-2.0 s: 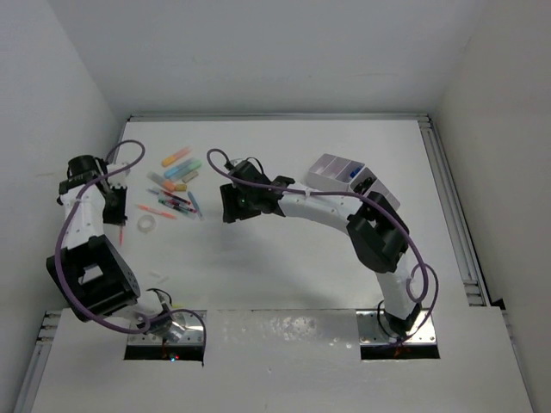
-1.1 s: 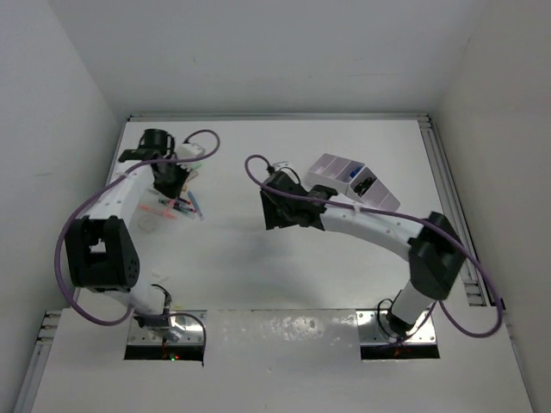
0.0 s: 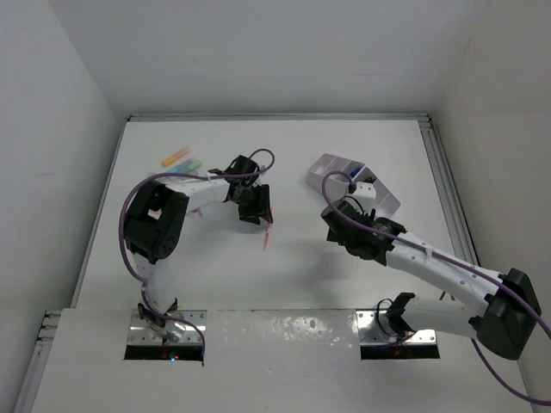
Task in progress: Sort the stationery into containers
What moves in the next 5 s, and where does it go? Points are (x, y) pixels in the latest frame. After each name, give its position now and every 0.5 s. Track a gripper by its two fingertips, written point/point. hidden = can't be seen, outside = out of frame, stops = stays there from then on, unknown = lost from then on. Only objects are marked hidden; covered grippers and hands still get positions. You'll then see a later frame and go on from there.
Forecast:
clear pen cap: hidden (154, 274) hidden hidden hidden hidden hidden hidden hidden (264, 225) (263, 223)
robot's left gripper: (261, 223)/(272, 222) (232, 187)/(243, 194) (150, 252)/(154, 269) (153, 265)/(160, 286) (147, 264)/(161, 285) (150, 269)/(159, 283) (158, 274)/(161, 280) (180, 263)/(181, 265) (210, 233)/(213, 241) (164, 265)/(174, 286) (156, 265)/(165, 282)
robot's right gripper: (335, 229)/(353, 232) (322, 232)/(341, 230) (311, 251)/(328, 245) (315, 258)/(332, 252) (317, 263)/(334, 257) (318, 263)/(335, 257) (320, 261)/(337, 255) (323, 263)/(340, 257) (327, 263)/(344, 257) stops

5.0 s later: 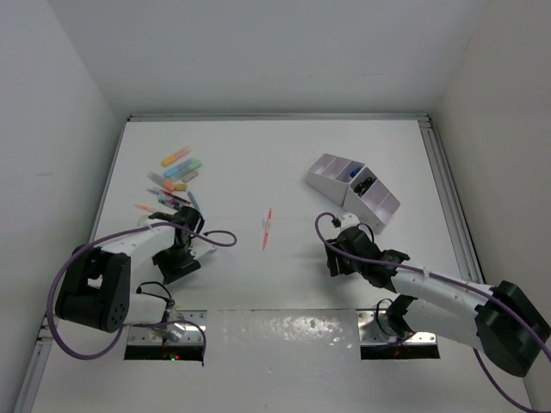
clear pen cap: hidden hidden hidden hidden hidden (248, 233) (249, 235) (253, 240) (256, 245) stops
robot's left gripper: (156, 265)/(165, 283) (157, 273)/(163, 283) (174, 265)/(175, 267) (231, 224)/(232, 226) (242, 213)/(249, 229) (208, 212)/(217, 232) (172, 270)/(171, 295) (185, 267)/(174, 297) (166, 228)/(178, 246) (123, 283)/(142, 303) (122, 291)/(134, 310)
robot's right gripper: (328, 264)/(346, 258) (330, 265)/(347, 259) (331, 265)/(349, 259) (334, 266)/(352, 261) (337, 265)/(355, 260) (337, 265)/(355, 260) (334, 267)/(352, 261) (334, 264)/(352, 258) (328, 254)/(346, 247) (314, 246)/(331, 237) (309, 249)/(325, 239)

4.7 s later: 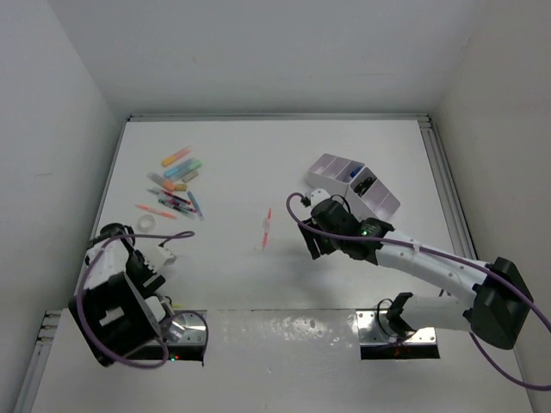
yellow highlighter pen: (165, 303) (165, 303) hidden hidden hidden hidden hidden (175, 244) stops
robot's left gripper: (124, 291)/(139, 308) (124, 292)/(136, 312) (130, 290)/(138, 309) (139, 287)/(141, 291) (164, 273)/(165, 274) (181, 264)/(181, 265) (177, 255)/(184, 263) (158, 221)/(176, 230) (161, 231)/(179, 236) (168, 238)/(184, 238) (171, 242)/(178, 242)
robot's right gripper: (309, 247)/(326, 237) (307, 249)/(324, 239) (309, 246)/(327, 235) (312, 244)/(331, 233) (318, 242)/(337, 232) (321, 246)/(340, 236) (318, 246)/(338, 235) (317, 247)/(335, 237) (318, 250)/(337, 239) (321, 251)/(340, 240) (314, 245)/(333, 235)

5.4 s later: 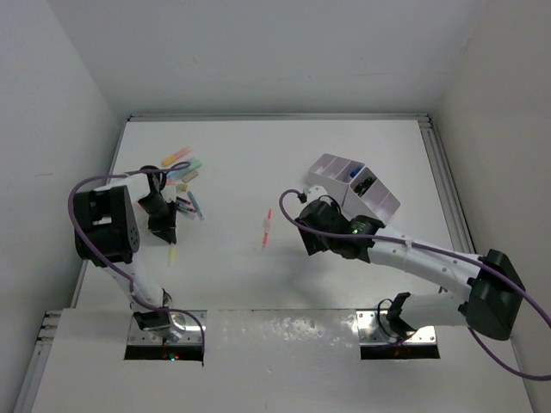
yellow highlighter pen: (172, 245) (161, 222) (154, 221) (152, 219) (151, 217) (153, 216) (190, 186) (241, 185) (266, 211) (273, 211) (277, 210)
clear pen cap: (257, 247) (257, 247) hidden hidden hidden hidden (288, 156) (299, 153) (286, 160) (275, 167) (276, 170)
robot's left gripper: (172, 242)/(175, 242) (161, 217)/(164, 217) (154, 216)/(157, 216) (152, 216)/(154, 216) (150, 215)/(152, 215) (150, 214)/(153, 214) (178, 166)/(180, 167) (240, 190)/(242, 193) (265, 213)/(267, 215) (272, 211)/(273, 212) (278, 209)/(279, 211)
robot's right gripper: (309, 241)/(327, 232) (271, 225)/(286, 228) (256, 232)/(260, 235) (257, 238)/(262, 241) (259, 241)/(263, 243) (257, 239)/(258, 240) (255, 177)/(256, 177) (304, 144)/(304, 144) (287, 147)/(288, 147) (276, 158)/(276, 158) (276, 161)/(277, 161)

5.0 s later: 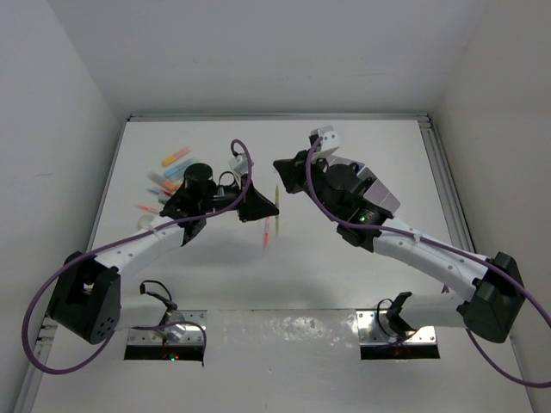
yellow highlighter pen: (277, 210) (277, 209) (277, 208) (277, 208) (277, 207) (277, 208) (276, 210) (274, 217) (272, 223) (273, 206) (274, 200)
clear pen cap: (275, 169) (276, 178) (276, 181) (276, 179) (275, 179) (275, 181) (275, 187) (275, 197) (275, 204) (275, 188) (277, 182)
robot's left gripper: (278, 209)/(279, 211) (278, 208)/(279, 209) (278, 207)/(279, 209) (278, 207)/(279, 208) (278, 206)/(279, 208) (278, 206)/(279, 207) (275, 204)/(276, 205) (275, 211)/(275, 212) (272, 218)/(273, 219) (274, 212)/(275, 214) (275, 196)/(276, 199)
robot's right gripper: (277, 160)/(277, 160) (277, 169)/(278, 169) (279, 172)/(279, 172) (277, 170)/(278, 170) (276, 170)/(277, 170) (277, 173)/(277, 173) (276, 180)/(276, 180) (275, 191)/(276, 190) (276, 200)/(276, 200) (271, 209)/(277, 207) (290, 199)/(292, 198)

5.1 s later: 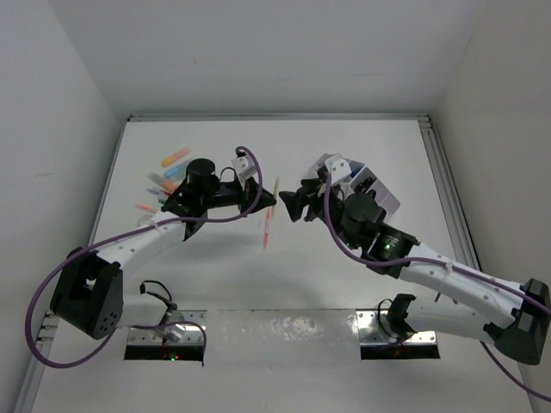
yellow highlighter pen: (275, 200) (275, 203) (276, 203) (276, 205) (276, 207) (282, 214) (328, 200) hidden hidden (381, 184) (375, 183)
robot's left gripper: (276, 198)/(277, 201) (277, 200)/(278, 202) (278, 196)/(279, 198) (276, 203)/(277, 204) (277, 204)/(278, 206) (276, 200)/(282, 214) (271, 193)/(281, 218) (263, 191)/(277, 215) (259, 190)/(274, 213) (256, 188)/(271, 211) (251, 185)/(268, 207)
robot's right gripper: (281, 191)/(299, 181) (276, 175)/(284, 172) (272, 174)/(274, 174) (272, 183)/(274, 183) (272, 184)/(274, 183) (275, 193)/(276, 192) (322, 169)/(324, 169) (405, 157)/(406, 157) (402, 167)/(404, 168) (402, 149)/(403, 150) (395, 153)/(397, 154)

